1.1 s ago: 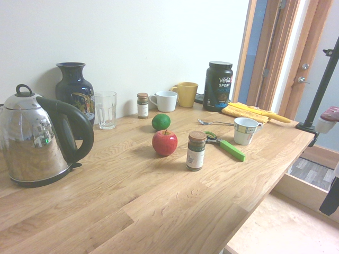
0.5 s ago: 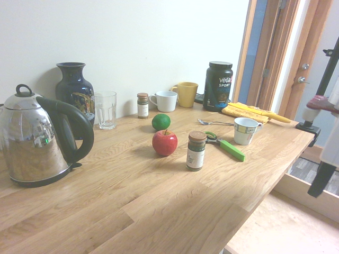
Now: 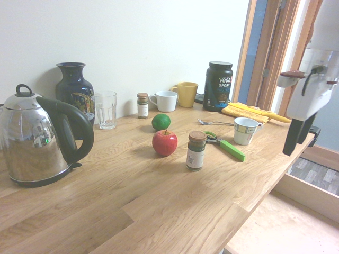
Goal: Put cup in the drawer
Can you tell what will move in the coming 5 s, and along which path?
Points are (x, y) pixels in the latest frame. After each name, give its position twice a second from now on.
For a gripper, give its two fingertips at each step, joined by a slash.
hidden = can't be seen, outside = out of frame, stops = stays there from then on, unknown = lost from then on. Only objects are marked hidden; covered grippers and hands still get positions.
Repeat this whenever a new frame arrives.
white cup with patterned band: (246, 131) (246, 131) (246, 131) (246, 131) (246, 131) (246, 131) (246, 131) (246, 131) (249, 131) (250, 130) (253, 122)
robot gripper: (287, 154)/(299, 143) (266, 138)/(280, 130) (247, 124)/(264, 119) (239, 124)/(255, 120) (233, 130)/(250, 126) (231, 139)/(249, 133) (231, 142)/(249, 136) (235, 141)/(247, 137) (239, 141)/(245, 139) (240, 139)/(245, 137) (243, 128)/(247, 127)

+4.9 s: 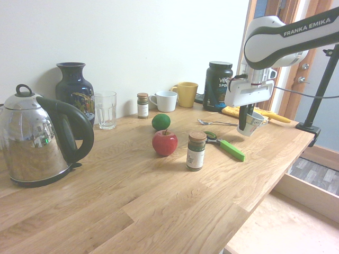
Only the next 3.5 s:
white cup with patterned band: (251, 123) (259, 117) (277, 121) (309, 147) (327, 179) (328, 221) (324, 239) (321, 243)
robot gripper: (242, 130)/(246, 128) (249, 123)/(253, 122) (267, 128)/(271, 127) (300, 155)/(303, 152) (323, 186)/(327, 182) (325, 228)/(328, 223) (318, 248)/(321, 245) (314, 253)/(317, 250)

